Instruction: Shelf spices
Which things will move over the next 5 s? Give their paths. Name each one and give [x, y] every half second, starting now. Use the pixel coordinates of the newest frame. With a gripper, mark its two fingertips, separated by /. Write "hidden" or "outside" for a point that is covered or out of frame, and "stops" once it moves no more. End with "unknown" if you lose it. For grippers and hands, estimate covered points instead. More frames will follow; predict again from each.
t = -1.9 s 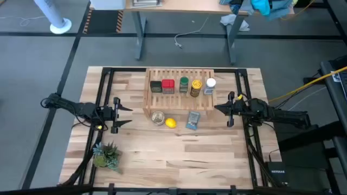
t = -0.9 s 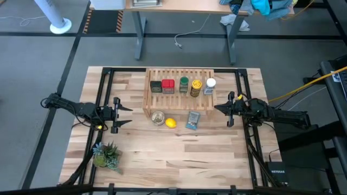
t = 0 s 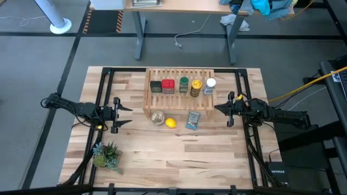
robot's left gripper: [133, 111]/[132, 121] [133, 111]/[132, 121] [133, 111]/[132, 120] [130, 103]/[129, 112] [129, 91]/[132, 98] [138, 81]/[142, 89] [150, 80]/[152, 87] [151, 83]/[153, 91] [152, 86]/[153, 94] [154, 86]/[156, 94] [159, 86]/[161, 93]

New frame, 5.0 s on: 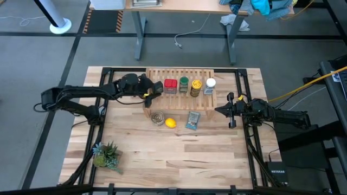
black spice tin: [158, 88] [157, 84] [153, 90] [155, 118] [168, 130] [178, 135] [189, 140] [197, 144] [202, 146] stops
robot's left gripper: [159, 86]/[161, 93] [159, 84]/[160, 88] [155, 91]/[156, 95] [159, 118]/[159, 122] [172, 130]/[172, 134] [187, 138]/[186, 141] [193, 141]/[192, 145] [199, 142]/[198, 146] [204, 147]/[203, 150] [205, 145]/[203, 150] [205, 144]/[204, 150]

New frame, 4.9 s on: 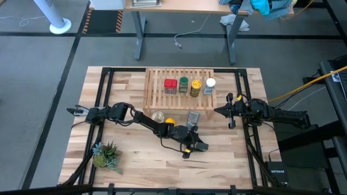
robot's left gripper: [205, 144]/[203, 150] [206, 144]/[204, 150] [207, 143]/[205, 149] [205, 137]/[203, 144] [193, 108]/[193, 115] [168, 88]/[169, 95] [151, 78]/[153, 84] [132, 78]/[136, 84] [144, 86]/[147, 91] [153, 83]/[155, 89] [160, 85]/[161, 91]

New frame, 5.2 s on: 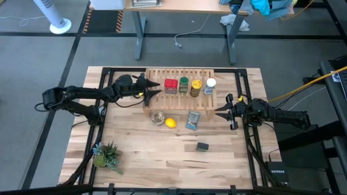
robot's left gripper: [161, 85]/[162, 91] [161, 84]/[162, 90] [160, 82]/[162, 89] [162, 85]/[163, 93] [165, 81]/[167, 89] [166, 80]/[168, 88] [166, 82]/[167, 91] [168, 87]/[168, 96] [168, 84]/[168, 92] [169, 88]/[168, 96] [168, 85]/[168, 93]

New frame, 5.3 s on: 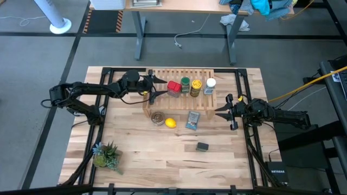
red-lidded spice tin: [174, 89] [174, 89] [174, 90] [174, 90] [174, 90] [174, 90] [175, 92] [177, 94] [179, 97] stops
robot's left gripper: [167, 83]/[168, 91] [168, 85]/[168, 94] [169, 89]/[168, 97] [168, 83]/[168, 92] [168, 85]/[168, 93] [167, 84]/[167, 93] [170, 83]/[169, 92] [175, 89]/[174, 96] [176, 93]/[174, 101] [174, 89]/[173, 98] [164, 87]/[164, 96]

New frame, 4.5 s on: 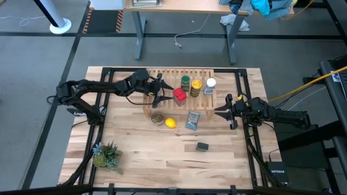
robot's left gripper: [174, 89]/[173, 98] [164, 87]/[164, 96] [163, 96]/[162, 104] [161, 100]/[160, 108] stops
robot's right gripper: [215, 113]/[215, 110] [214, 111]/[213, 108] [199, 115]/[198, 112] [193, 122]/[191, 119] [218, 119]/[216, 116] [215, 114]/[215, 110] [215, 109]/[215, 106] [215, 102]/[217, 99] [216, 101]/[219, 95] [217, 101]/[224, 88] [213, 95]/[219, 83]

